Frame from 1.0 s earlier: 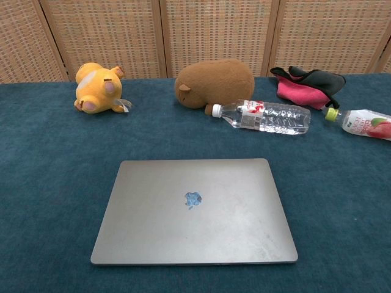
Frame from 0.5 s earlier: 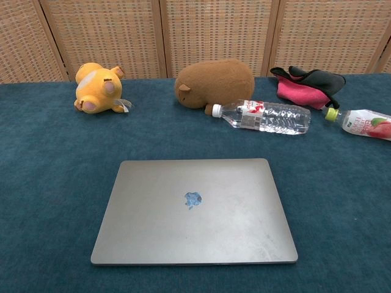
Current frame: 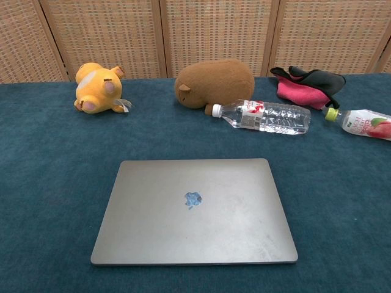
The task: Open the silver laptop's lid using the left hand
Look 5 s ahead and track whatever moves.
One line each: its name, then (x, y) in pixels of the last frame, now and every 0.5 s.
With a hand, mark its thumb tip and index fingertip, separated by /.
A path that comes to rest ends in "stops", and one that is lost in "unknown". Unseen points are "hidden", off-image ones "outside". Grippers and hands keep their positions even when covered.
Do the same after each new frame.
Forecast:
silver laptop: (194, 212) (194, 212) (194, 212) (194, 212) (194, 212) (194, 212) (194, 212) (197, 207) (199, 198) (204, 186) (205, 184)
left robot hand: outside outside (115, 211)/(177, 132) (148, 230)/(211, 155) (183, 260)/(246, 188) (192, 272)/(253, 201) (193, 272)/(253, 201) (203, 258)/(257, 200) (209, 230)/(264, 180) (212, 188)/(267, 137) (214, 162)/(266, 106)

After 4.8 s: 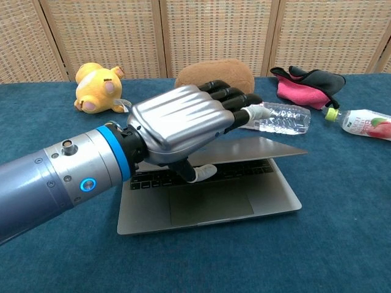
silver laptop: (206, 185) (205, 183) (203, 181) (203, 180) (202, 176) (200, 167) (197, 151) (197, 142) (197, 137) stops
left robot hand: (215, 169)/(269, 114) (211, 151)/(262, 93) (208, 145)/(255, 86) (206, 143)/(252, 84) (200, 136)/(242, 76) (196, 118)/(232, 59) (181, 95)/(211, 40) (160, 78)/(183, 26) (140, 69)/(159, 20) (131, 68)/(154, 9) (52, 72)/(73, 0)
right robot hand: outside (387, 206)/(345, 166) (332, 221)/(296, 182) (305, 242)/(274, 203) (296, 254)/(265, 217) (293, 262)/(261, 224) (290, 264)/(258, 226) (292, 263)/(259, 226) (292, 262)/(260, 225) (294, 240)/(262, 202) (342, 182)/(309, 143)

